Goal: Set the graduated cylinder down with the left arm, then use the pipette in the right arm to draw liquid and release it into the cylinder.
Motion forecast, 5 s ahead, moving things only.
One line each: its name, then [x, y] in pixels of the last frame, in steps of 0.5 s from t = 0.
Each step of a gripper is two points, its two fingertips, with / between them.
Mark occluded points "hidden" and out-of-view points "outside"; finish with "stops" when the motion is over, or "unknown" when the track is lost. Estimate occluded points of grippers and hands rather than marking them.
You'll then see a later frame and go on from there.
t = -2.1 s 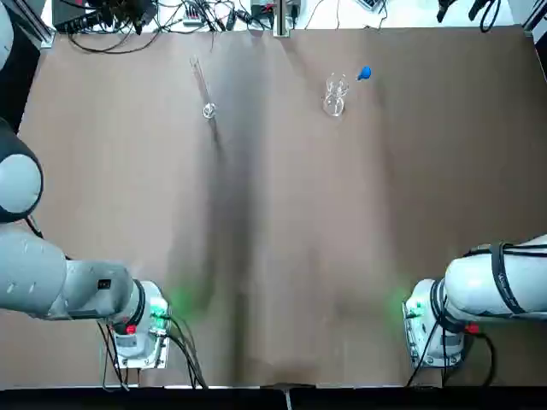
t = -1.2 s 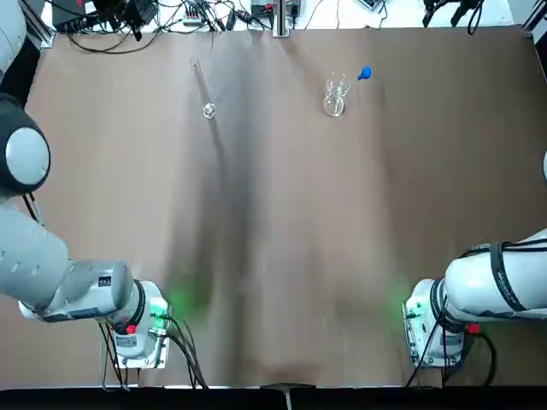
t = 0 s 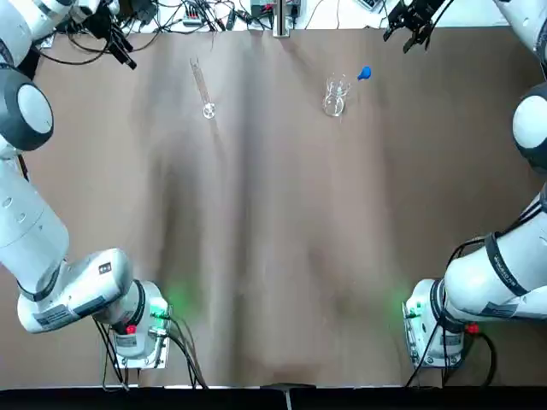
glass pipette with blue bulb: [351, 86] [351, 86] [351, 86] [351, 86] [351, 86] [351, 86] [352, 82] [353, 77] stops
left gripper: [135, 67]/[132, 49] [161, 88]/[163, 65] [179, 106]/[181, 80] [191, 120]/[194, 94] [197, 123]/[201, 97] [204, 117]/[206, 90] [208, 113]/[209, 91] [210, 111]/[209, 96] [211, 109]/[209, 98] [212, 108]/[210, 99] [216, 106]/[214, 96]
right gripper: [385, 40]/[404, 52] [366, 59]/[381, 71] [361, 66]/[374, 78] [363, 69]/[372, 78] [363, 70]/[370, 77] [365, 70]/[369, 75] [366, 66]/[370, 71] [368, 62]/[373, 67] [370, 62]/[375, 67] [368, 59]/[373, 63] [365, 58]/[371, 63]

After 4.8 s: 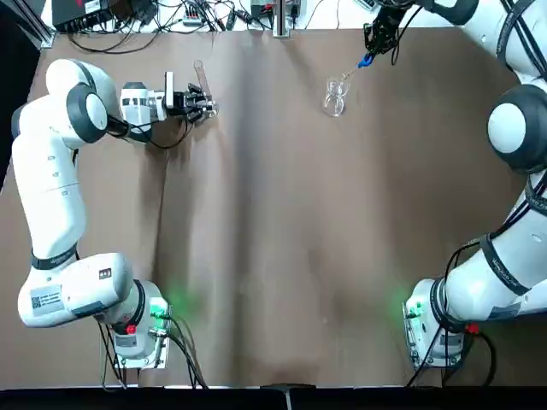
glass graduated cylinder: [206, 89] [210, 85] [235, 84] [262, 85] [277, 90] [284, 97] [283, 104] stops
glass pipette with blue bulb: [352, 72] [354, 78] [350, 80] [350, 82] stops
left gripper: [214, 108]/[212, 98] [218, 104]/[217, 93] [240, 102]/[238, 92] [266, 105]/[264, 95] [280, 111]/[278, 101] [287, 118]/[285, 109] [286, 122]/[285, 113] [286, 122]/[285, 113] [286, 122]/[285, 113] [286, 123]/[285, 113] [285, 126]/[283, 111]
right gripper: [366, 56]/[371, 61] [365, 61]/[371, 65] [359, 61]/[365, 64] stops

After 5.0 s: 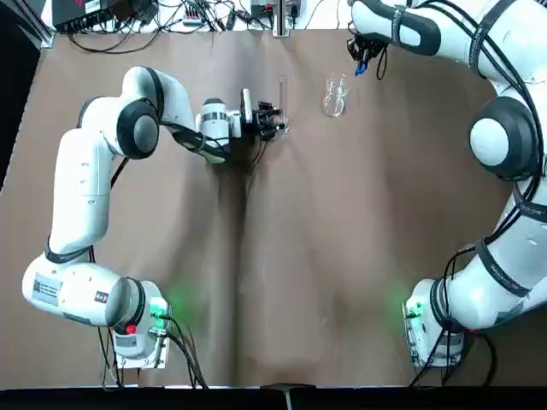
glass pipette with blue bulb: [350, 85] [350, 85] [350, 85] [350, 85] [349, 85] [349, 84] [348, 84] [347, 80] [350, 74] [352, 67] [353, 59]
left gripper: [285, 126]/[283, 111] [279, 127]/[276, 103] [258, 104]/[256, 79] [237, 82]/[237, 58] [214, 64]/[214, 39] [193, 54]/[186, 34] [173, 56]/[155, 45] [155, 48]/[126, 45] [149, 40]/[119, 38] stops
right gripper: [359, 65]/[365, 68] [359, 65]/[365, 68] [358, 65]/[366, 68] [358, 65]/[366, 68] [358, 64]/[365, 67] [357, 63]/[365, 67] [356, 62]/[363, 67] [355, 58]/[362, 62] [358, 53]/[366, 56] [361, 46]/[368, 50] [363, 39]/[370, 43]

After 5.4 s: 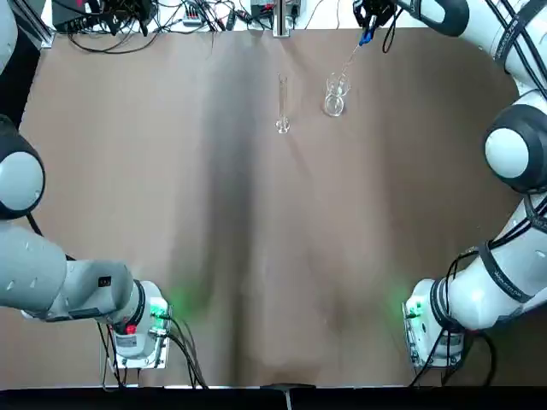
glass pipette with blue bulb: [355, 53] [355, 49] [351, 46] [343, 42] [329, 42] [317, 46] [306, 50] stops
right gripper: [364, 33]/[372, 38] [366, 30]/[374, 34] [364, 26]/[371, 31] [356, 22]/[363, 27] [343, 21]/[350, 26] [331, 25]/[338, 31] [320, 29]/[327, 35] stops

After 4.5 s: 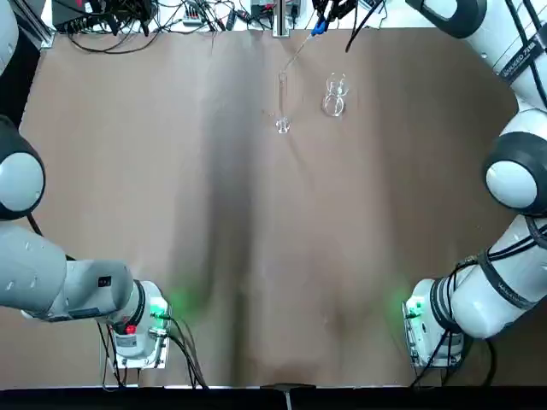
glass pipette with blue bulb: [304, 45] [303, 47] [300, 54] [300, 54] [299, 54] [299, 55] [299, 55] [298, 55] [300, 56] stops
right gripper: [320, 24]/[327, 30] [319, 25]/[325, 32] [315, 32]/[322, 38] [314, 32]/[322, 38] [314, 33]/[322, 39] [314, 33]/[321, 39] [314, 34]/[320, 40] [314, 35]/[319, 40] [315, 36]/[321, 41] [318, 38]/[323, 43] [321, 40]/[326, 45]

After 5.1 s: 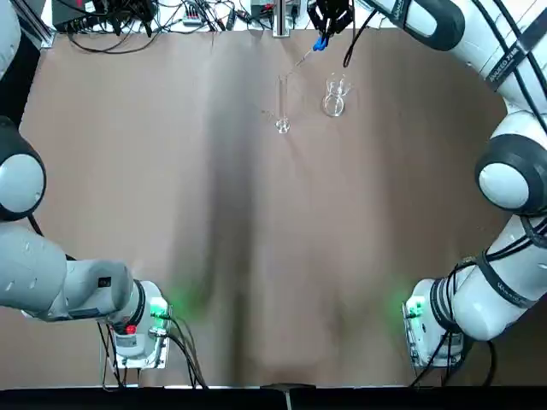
glass pipette with blue bulb: [304, 57] [314, 49] [329, 40] [341, 42] [350, 58] [354, 71] [352, 80] [348, 85] stops
left gripper: [150, 37]/[119, 37] [150, 34]/[119, 34] [150, 32]/[119, 32] [150, 32]/[119, 33] [153, 33]/[120, 34] [154, 35]/[121, 36] [161, 40]/[129, 38] [174, 50]/[144, 44] [193, 59]/[164, 53] [210, 67]/[183, 60] [211, 76]/[187, 67]
right gripper: [321, 40]/[327, 45] [331, 33]/[336, 38] [345, 24]/[350, 29] [357, 25]/[362, 30] [363, 40]/[368, 45] [366, 52]/[371, 57] [363, 60]/[368, 64] [358, 64]/[364, 68] [356, 66]/[362, 70] stops

